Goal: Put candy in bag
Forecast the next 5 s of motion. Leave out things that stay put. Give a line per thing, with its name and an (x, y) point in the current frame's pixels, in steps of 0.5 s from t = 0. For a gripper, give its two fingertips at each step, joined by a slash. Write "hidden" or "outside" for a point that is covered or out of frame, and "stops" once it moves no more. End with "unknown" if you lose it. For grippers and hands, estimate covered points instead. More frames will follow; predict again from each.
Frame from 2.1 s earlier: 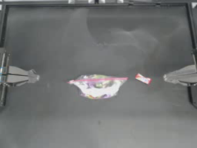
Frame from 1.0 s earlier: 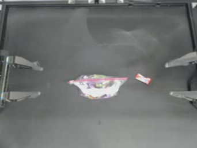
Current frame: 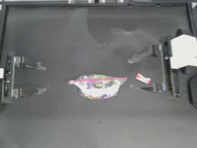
left gripper: (46, 69)/(46, 89) (49, 69)/(49, 89) (50, 67)/(50, 87) (52, 67)/(52, 87) (56, 68)/(56, 87) (59, 70)/(59, 88) (59, 70)/(59, 88) stops
right gripper: (128, 61)/(130, 86) (110, 61)/(112, 86) (94, 62)/(93, 85) (77, 64)/(79, 86) (70, 66)/(73, 87) (68, 69)/(71, 89) (68, 73)/(70, 89) (69, 76)/(70, 87) (69, 79)/(71, 85) (71, 81)/(71, 83) (71, 81)/(71, 83)

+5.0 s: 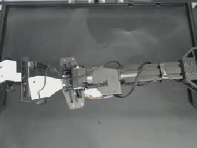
left gripper: (60, 71)/(60, 89) (60, 71)/(60, 89) (60, 71)/(60, 89) (60, 71)/(61, 89) (60, 71)/(61, 89) (60, 72)/(60, 90) (62, 73)/(62, 91) (67, 74)/(67, 91) (70, 74)/(70, 90) (73, 77)/(74, 88) (73, 79)/(74, 85)

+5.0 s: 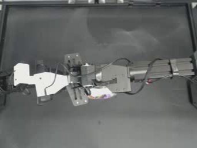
right gripper: (74, 80)/(75, 82) (74, 80)/(75, 82) (74, 80)/(75, 82) (75, 80)/(75, 82) (77, 81)/(77, 83) (80, 81)/(81, 83) (84, 82)/(84, 84) (88, 82)/(88, 84) (93, 82)/(94, 83) (99, 81)/(99, 83) (105, 81)/(105, 83)

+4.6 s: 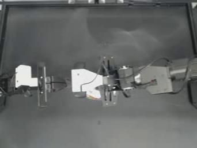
right gripper: (100, 81)/(100, 83) (107, 81)/(107, 83) (114, 81)/(114, 83) (120, 81)/(120, 83) (125, 80)/(125, 82) (127, 80)/(127, 82) (129, 80)/(129, 82) (130, 80)/(130, 82) (130, 81)/(130, 82) (129, 82)/(129, 84) (126, 82)/(126, 84)

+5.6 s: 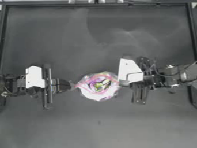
left gripper: (76, 85)/(76, 87) (78, 86)/(78, 87) (84, 86)/(84, 88) (84, 84)/(84, 86) stops
right gripper: (123, 82)/(123, 84) (121, 82)/(121, 84) (120, 82)/(120, 84) (117, 81)/(117, 83) (116, 82)/(116, 83) (116, 81)/(116, 84) (117, 80)/(116, 85) (117, 78)/(116, 87) (119, 76)/(117, 89) (124, 73)/(121, 89) (132, 71)/(128, 86)

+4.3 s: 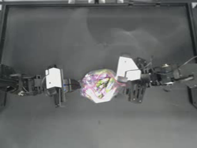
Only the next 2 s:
right gripper: (121, 74)/(119, 90) (128, 72)/(125, 87) (136, 69)/(131, 84) (138, 70)/(133, 84) (139, 72)/(134, 86)

